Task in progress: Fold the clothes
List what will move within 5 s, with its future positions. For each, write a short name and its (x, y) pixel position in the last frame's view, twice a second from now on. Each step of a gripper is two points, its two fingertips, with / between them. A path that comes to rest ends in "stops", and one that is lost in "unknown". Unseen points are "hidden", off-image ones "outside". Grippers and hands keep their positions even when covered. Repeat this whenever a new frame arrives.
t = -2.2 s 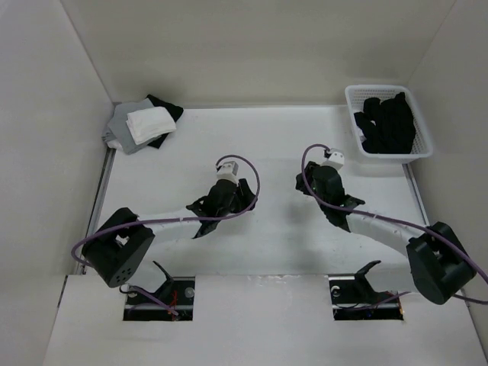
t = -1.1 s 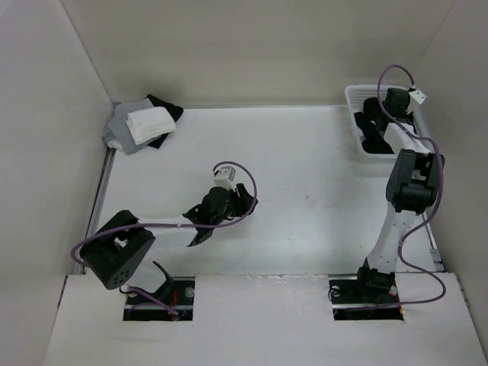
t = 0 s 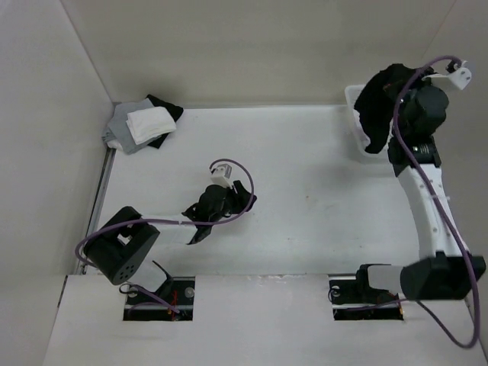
black tank top: (384, 103) (335, 148) (285, 176) (263, 185) (263, 185) (265, 181) (265, 178) (265, 176) (252, 186) (235, 201) (238, 190)
robot's left gripper: (246, 197)/(255, 196) (217, 178)/(226, 175) (205, 189)/(214, 186) (209, 207)/(217, 204) (210, 208)/(218, 206) (215, 215)/(226, 213) (237, 228)/(250, 228) (256, 220)/(264, 219) (239, 180)/(240, 180) (184, 136)/(185, 136) (133, 101)/(135, 101)
robot's right gripper: (401, 64)/(401, 64) (365, 77)/(365, 77) (279, 131)/(284, 134) (261, 212)/(267, 212) (260, 253)/(270, 250) (263, 238)/(263, 238) (302, 198)/(302, 198) (295, 203)/(295, 203) (294, 182)/(294, 182) (297, 163)/(297, 163) (318, 130)/(318, 130)

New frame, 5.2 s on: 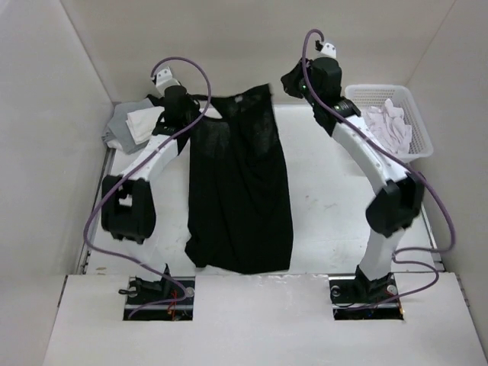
black tank top: (239, 185) (228, 194) (228, 194) (228, 194) (234, 193) (247, 182) (250, 194) (252, 195) (253, 187) (254, 178) (248, 180)
robot's left gripper: (188, 98)/(190, 97) (197, 156)/(202, 154) (179, 209)/(190, 203) (171, 206)/(181, 196) (185, 198)/(187, 197) (177, 160)/(178, 159) (164, 155)/(165, 154) (200, 150)/(202, 147) (204, 182)/(209, 179) (199, 197)/(206, 193) (211, 193)/(213, 191)
robot's right gripper: (284, 78)/(285, 79) (275, 148)/(275, 148) (286, 208)/(296, 210) (276, 190)/(280, 192) (275, 178)/(275, 178) (299, 162)/(299, 162) (325, 158)/(325, 158) (302, 137)/(303, 137) (313, 174)/(313, 174) (315, 186)/(320, 190) (314, 182)/(318, 185)

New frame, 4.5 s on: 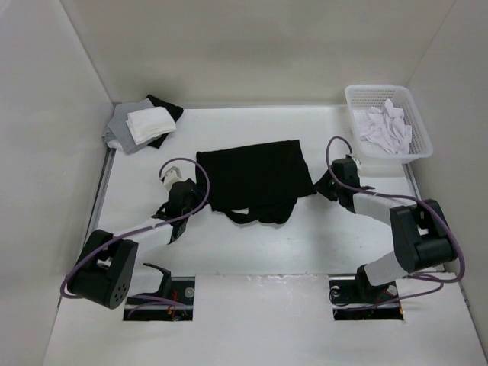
black tank top: (254, 178) (248, 180) (243, 181) (242, 181) (249, 186) (264, 194) (270, 196) stops
robot's left gripper: (200, 198)/(207, 193) (211, 192)/(213, 191) (191, 189)/(194, 185) (191, 187)/(194, 184) (188, 186)/(193, 182) (208, 198)/(214, 194) (216, 208)/(220, 206) (217, 202)/(221, 200) (219, 206)/(224, 204) (219, 205)/(221, 204) (208, 178)/(209, 177)
robot's right gripper: (315, 185)/(320, 189) (314, 182)/(318, 185) (304, 187)/(311, 191) (295, 196)/(298, 197) (300, 172)/(300, 172) (301, 162)/(301, 162) (307, 154)/(307, 154) (308, 157)/(308, 157) (309, 158)/(309, 158) (310, 159)/(310, 159) (319, 155)/(319, 155)

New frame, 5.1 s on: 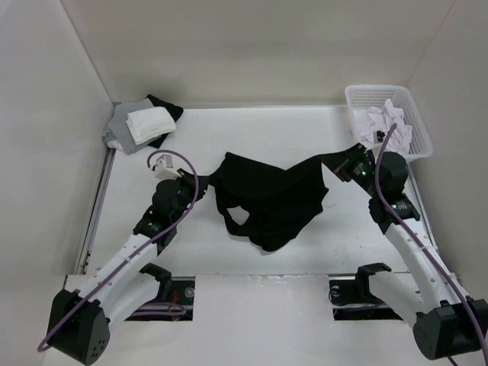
black tank top: (270, 198) (270, 174) (252, 171) (255, 177) (258, 178) (258, 178) (260, 176) (266, 158) (253, 177) (245, 159) (247, 100)
robot's left gripper: (206, 177)/(208, 176) (202, 135)/(203, 133) (170, 180)/(171, 174) (173, 199)/(177, 194) (188, 207)/(196, 203) (191, 203)/(196, 201) (195, 193)/(196, 193) (130, 119)/(131, 118) (110, 83)/(111, 82) (172, 79)/(172, 78) (152, 55)/(153, 53)
robot's right gripper: (320, 155)/(320, 155) (314, 94)/(314, 94) (284, 159)/(284, 159) (300, 207)/(300, 207) (307, 201)/(307, 201) (307, 204)/(307, 204) (307, 198)/(307, 198) (384, 116)/(384, 116) (375, 66)/(375, 66) (297, 63)/(297, 63) (331, 67)/(331, 67)

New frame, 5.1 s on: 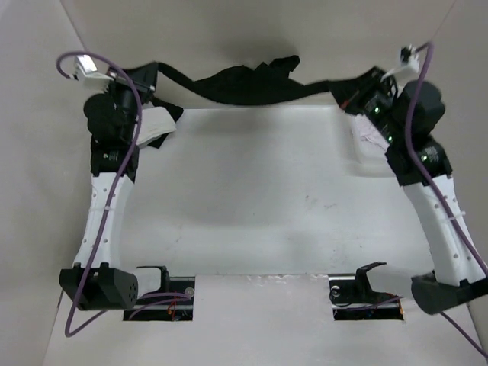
black tank top: (248, 85) (257, 170) (254, 189) (254, 170) (258, 149) (258, 149) (258, 149) (256, 150) (247, 153) stops
robot's left gripper: (156, 63)/(157, 62) (177, 189)/(178, 188) (183, 194)/(184, 193) (194, 123)/(195, 121) (191, 134)/(195, 129) (197, 176)/(202, 169) (202, 169)/(204, 167) (200, 169)/(201, 168) (188, 175)/(188, 174) stops
robot's right gripper: (329, 80)/(329, 80) (313, 210)/(313, 210) (303, 244)/(303, 244) (313, 139)/(313, 139) (308, 128)/(311, 130) (302, 171)/(302, 171) (309, 180)/(314, 184) (308, 181)/(314, 186) (303, 180)/(306, 183) (299, 181)/(302, 184) (298, 183)/(300, 185)

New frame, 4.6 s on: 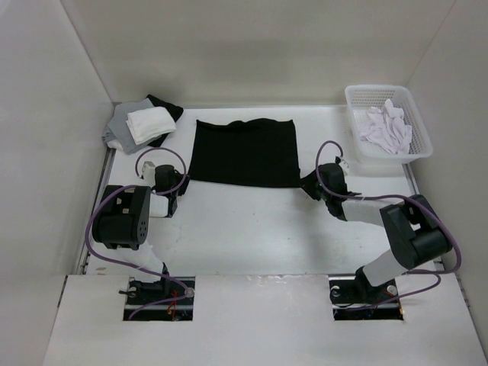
black tank top: (245, 154) (245, 154) (244, 164) (244, 178) (246, 192) (248, 187) (249, 178) (248, 184) (247, 187) (253, 186) (284, 185)
robot's left gripper: (188, 177)/(188, 175) (188, 176)/(188, 175) (187, 171)/(187, 170) (148, 138)/(149, 137) (169, 158)/(170, 157) (192, 141)/(193, 140) (189, 161)/(189, 160) (183, 182)/(184, 180) (184, 181)/(187, 177) (209, 187)/(212, 184) (225, 185)/(228, 183)
robot's right gripper: (299, 181)/(302, 184) (298, 183)/(300, 185) (301, 181)/(301, 181) (336, 160)/(336, 160) (318, 163)/(318, 163) (305, 140)/(305, 140) (310, 165)/(310, 165) (305, 204)/(306, 204) (303, 197)/(310, 202) (306, 189)/(306, 189) (313, 163)/(313, 163)

